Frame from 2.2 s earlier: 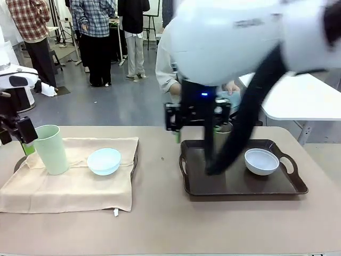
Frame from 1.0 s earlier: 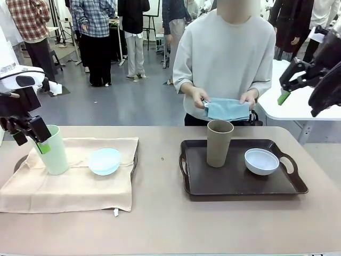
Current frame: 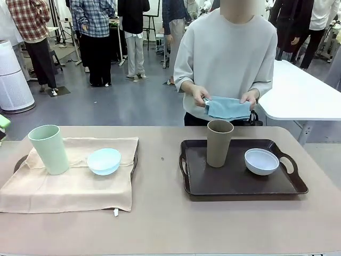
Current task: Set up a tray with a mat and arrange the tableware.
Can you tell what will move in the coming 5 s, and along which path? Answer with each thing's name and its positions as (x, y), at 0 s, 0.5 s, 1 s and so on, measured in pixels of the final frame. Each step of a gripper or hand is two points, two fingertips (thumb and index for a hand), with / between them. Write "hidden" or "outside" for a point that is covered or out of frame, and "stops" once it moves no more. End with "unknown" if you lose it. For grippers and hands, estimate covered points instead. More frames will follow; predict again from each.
blue cloth mat: (228, 108) (218, 108) (214, 108) (205, 107) (203, 105) (209, 104) (211, 104) (213, 105) (213, 107) (211, 107) (211, 100)
hand on the left: (210, 99)/(205, 106) (200, 99)/(196, 106) (196, 100)/(192, 106) (194, 90)/(192, 96) (199, 83)/(197, 88) (208, 84)/(205, 88) (214, 85)/(210, 88) (210, 84)/(207, 89) (200, 83)/(198, 88) (184, 81)/(181, 86) (181, 75)/(179, 79)
hand on the right: (241, 102)/(247, 107) (231, 101)/(237, 106) (225, 100)/(232, 104) (221, 103)/(225, 111) (219, 99)/(220, 107) (219, 87)/(220, 93) (220, 83)/(221, 88) (219, 86)/(223, 90) (225, 89)/(231, 93) (242, 92)/(249, 95) (247, 88)/(252, 92)
robot's left gripper: (7, 126)/(4, 139) outside outside outside outside outside (72, 128)/(62, 131) (111, 158)/(106, 145) (114, 157)/(109, 144) (127, 159)/(126, 144) (170, 159)/(177, 142)
robot's right gripper: outside outside outside outside outside outside outside outside/(323, 134) outside/(323, 136) (337, 147)/(309, 133) (302, 141)/(277, 131)

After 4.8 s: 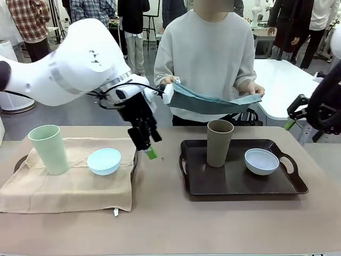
brown cup: (219, 143) (219, 143) (219, 143) (219, 143) (219, 143) (219, 143) (219, 143) (219, 143) (219, 144) (219, 143) (219, 135)
blue cloth mat: (212, 102) (208, 97) (205, 93) (205, 91) (211, 95) (217, 99) (213, 100) (210, 103) (211, 107) (211, 108) (211, 104)
hand on the left: (175, 79)/(172, 84) (189, 68)/(188, 71) (203, 57)/(205, 58) (212, 54)/(214, 54) (214, 63)/(214, 65) (216, 72)/(213, 76) (212, 75)/(210, 78) (208, 78)/(207, 83) (209, 81)/(207, 88) (206, 82)/(205, 91) (192, 75)/(192, 83)
hand on the right: (253, 93)/(259, 96) (239, 82)/(241, 86) (226, 70)/(222, 76) (220, 65)/(214, 71) (224, 68)/(220, 74) (229, 72)/(226, 77) (224, 74)/(221, 80) (215, 74)/(218, 81) (217, 79)/(218, 86) (222, 83)/(221, 90) (237, 77)/(233, 83)
robot's left gripper: (156, 158)/(161, 142) (188, 160)/(194, 142) (188, 159)/(194, 141) (200, 144)/(199, 131) (205, 147)/(206, 134) (207, 147)/(208, 134) (207, 148)/(208, 135) (208, 150)/(209, 136) (213, 156)/(214, 142) (220, 162)/(221, 151) (223, 158)/(223, 154)
robot's right gripper: (312, 141)/(286, 130) (294, 144)/(270, 136) (294, 144)/(270, 136) (293, 145)/(269, 138) (292, 155)/(268, 148) (292, 163)/(268, 159) (292, 163)/(268, 159) (286, 162)/(263, 160) (286, 166)/(263, 164) (279, 168)/(267, 167) (273, 168)/(272, 168)

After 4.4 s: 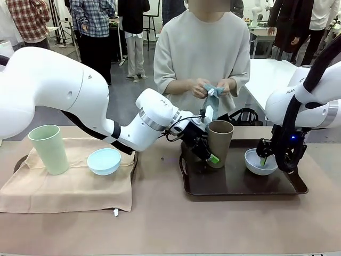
brown cup: (219, 144) (219, 137) (220, 130) (220, 123) (222, 108) (223, 93) (225, 80) stops
pale lavender bowl: (262, 162) (264, 157) (266, 153) (268, 149) (276, 133) (284, 118) (290, 105) stops
blue cloth mat: (211, 109) (211, 105) (210, 100) (210, 96) (223, 114) (237, 133) (247, 153) (243, 175) (243, 175) (243, 171) (243, 171)
hand on the left: (209, 83)/(207, 92) (195, 76)/(195, 85) (180, 69)/(182, 77) (166, 62)/(169, 70) (174, 93)/(176, 100) (182, 123)/(182, 129) (188, 152)/(185, 159) (185, 162)/(177, 176) (181, 137)/(178, 147) (178, 133)/(177, 139) (172, 129)/(170, 134)
hand on the right: (220, 84)/(218, 91) (234, 78)/(231, 85) (249, 72)/(243, 78) (264, 66)/(256, 71) (282, 94)/(275, 101) (301, 123)/(293, 131) (316, 150)/(311, 161) (307, 165)/(313, 176) (272, 137)/(278, 140) (262, 131)/(268, 133) (248, 127)/(252, 131)
robot's left gripper: (218, 162)/(219, 149) (223, 158)/(224, 155) (220, 158)/(220, 150) (220, 141)/(221, 128) (227, 107)/(227, 92) (223, 105)/(222, 90) stops
robot's right gripper: (284, 168)/(264, 166) (277, 168)/(268, 167) (273, 164)/(271, 164) (284, 152)/(283, 152) (306, 116)/(304, 116) (305, 110)/(304, 110) stops

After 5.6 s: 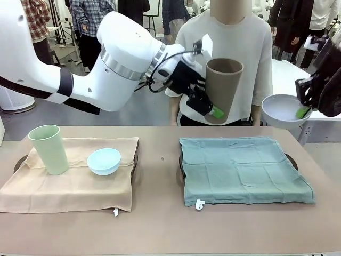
brown cup: (222, 91) (214, 123) (212, 124) (211, 133) (214, 137) (214, 145) stops
pale lavender bowl: (286, 111) (268, 146) (265, 148) (262, 153) (256, 157) (254, 159) (254, 160) stops
hand on the left: (176, 129)/(174, 133) outside outside outside outside outside outside outside outside outside (167, 129)/(165, 133)
hand on the right: (254, 127)/(257, 132) (251, 127)/(255, 132) (245, 127)/(248, 132) (229, 126)/(232, 131) stops
robot's left gripper: (222, 114)/(222, 99) (215, 143)/(215, 130) (214, 144)/(215, 132) (213, 152)/(213, 139) (216, 155)/(216, 142) (215, 163)/(216, 150) (215, 164)/(216, 150) (213, 164)/(214, 148) (196, 162)/(197, 147) (167, 145)/(162, 131) (148, 129)/(132, 117)
robot's right gripper: (301, 117)/(300, 117) (282, 151)/(281, 151) (279, 153)/(277, 153) (276, 158)/(275, 158) (268, 163)/(266, 163) (266, 164)/(265, 164) (275, 166)/(257, 163) (279, 160)/(259, 157) (306, 144)/(280, 142) (313, 135)/(285, 135) (310, 134)/(283, 134)

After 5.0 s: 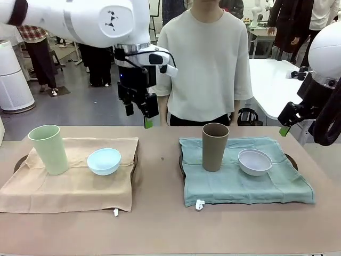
robot's left gripper: (148, 129)/(132, 117) (148, 126)/(129, 115) (148, 127)/(130, 115) (142, 127)/(124, 117) (80, 130)/(60, 123) (39, 130)/(17, 132) (10, 98)/(2, 121) outside outside outside outside
robot's right gripper: (310, 134)/(283, 134) (310, 134)/(283, 135) (310, 134)/(283, 135) (310, 134)/(283, 135) (332, 159)/(301, 158) outside/(319, 162) outside/(322, 126) outside outside outside outside

